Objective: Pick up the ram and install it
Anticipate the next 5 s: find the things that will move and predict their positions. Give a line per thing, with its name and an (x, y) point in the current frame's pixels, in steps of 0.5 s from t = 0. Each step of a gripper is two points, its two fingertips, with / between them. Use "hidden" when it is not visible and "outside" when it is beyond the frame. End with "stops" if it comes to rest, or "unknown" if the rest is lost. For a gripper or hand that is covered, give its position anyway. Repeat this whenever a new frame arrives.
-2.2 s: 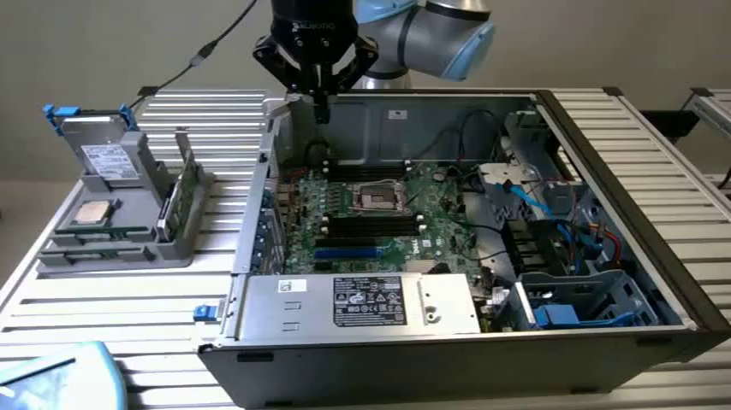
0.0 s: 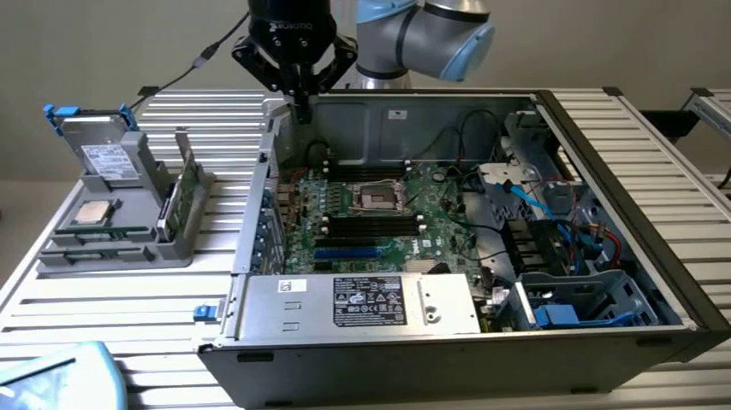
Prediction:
gripper: (306, 119)/(306, 119) (288, 119)/(287, 119) (268, 119)/(268, 119) (248, 119)/(248, 119) (229, 120)/(229, 120) (210, 120)/(209, 120) (190, 121)/(190, 121) (170, 121)/(170, 121) (151, 122)/(150, 122) (131, 124)/(131, 124) (111, 126)/(111, 126)

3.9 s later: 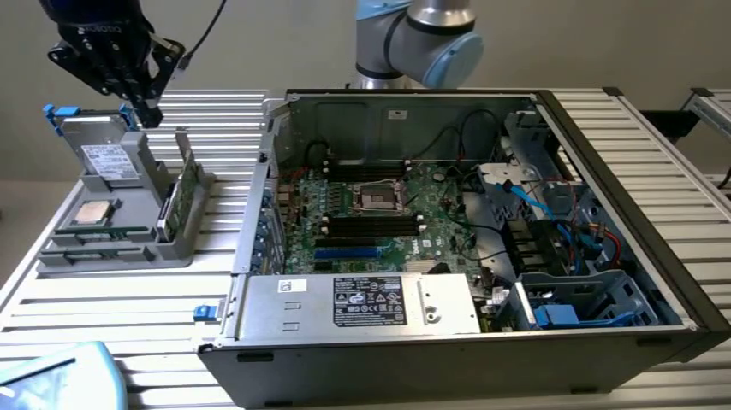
gripper: (154, 122)/(154, 122) (135, 124)/(135, 124) (115, 125)/(115, 125) (95, 127)/(94, 127) (74, 130)/(74, 130) (60, 131)/(60, 131) (60, 131)/(60, 131) (60, 131)/(60, 131) (60, 131)/(60, 131) (57, 134)/(56, 134) (55, 138)/(55, 138)

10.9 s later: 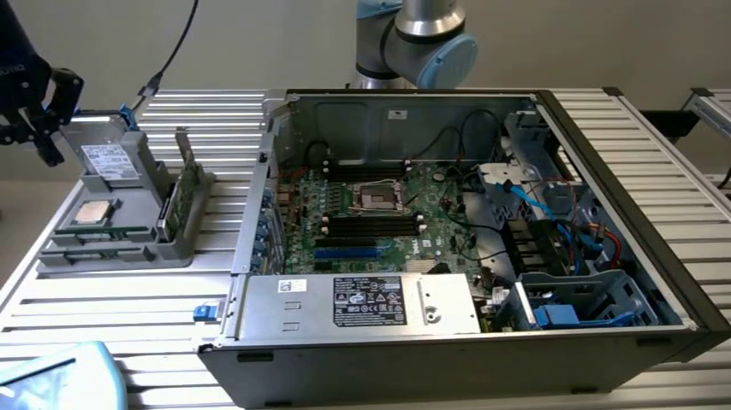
gripper: (53, 160)/(53, 160) (53, 161)/(53, 161) (56, 162)/(56, 162) (59, 164)/(59, 164) (60, 165)/(60, 165) (61, 166)/(61, 167) (62, 168)/(62, 168) (63, 169)/(63, 170) stops

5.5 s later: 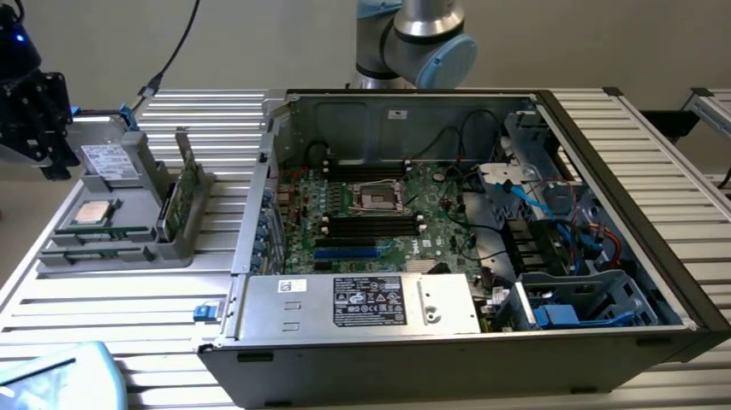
gripper: (68, 167)/(61, 176) (70, 168)/(62, 180) (72, 173)/(64, 186) (74, 178)/(65, 191) (77, 184)/(68, 196) (80, 189)/(72, 201) (83, 193)/(75, 206) (86, 198)/(78, 211) (88, 203)/(81, 215) (91, 207)/(84, 220) (94, 212)/(87, 224)

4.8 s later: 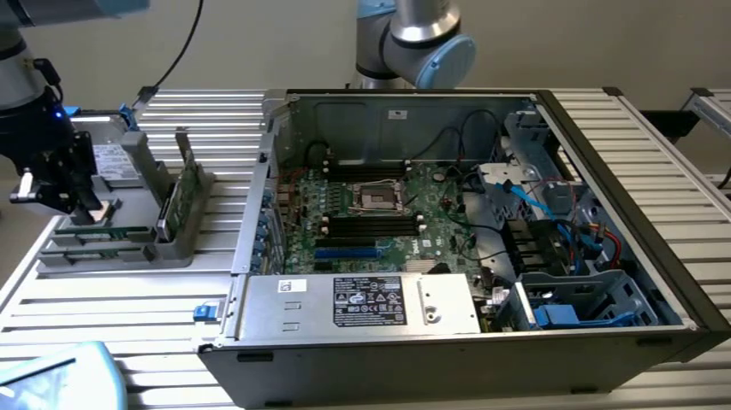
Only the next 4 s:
gripper: (92, 210)/(86, 223) (95, 215)/(88, 227) (93, 222)/(86, 234) (92, 229)/(85, 242) (95, 233)/(89, 246) (98, 237)/(91, 250) (101, 241)/(95, 254) (104, 244)/(97, 257) (106, 247)/(100, 260)

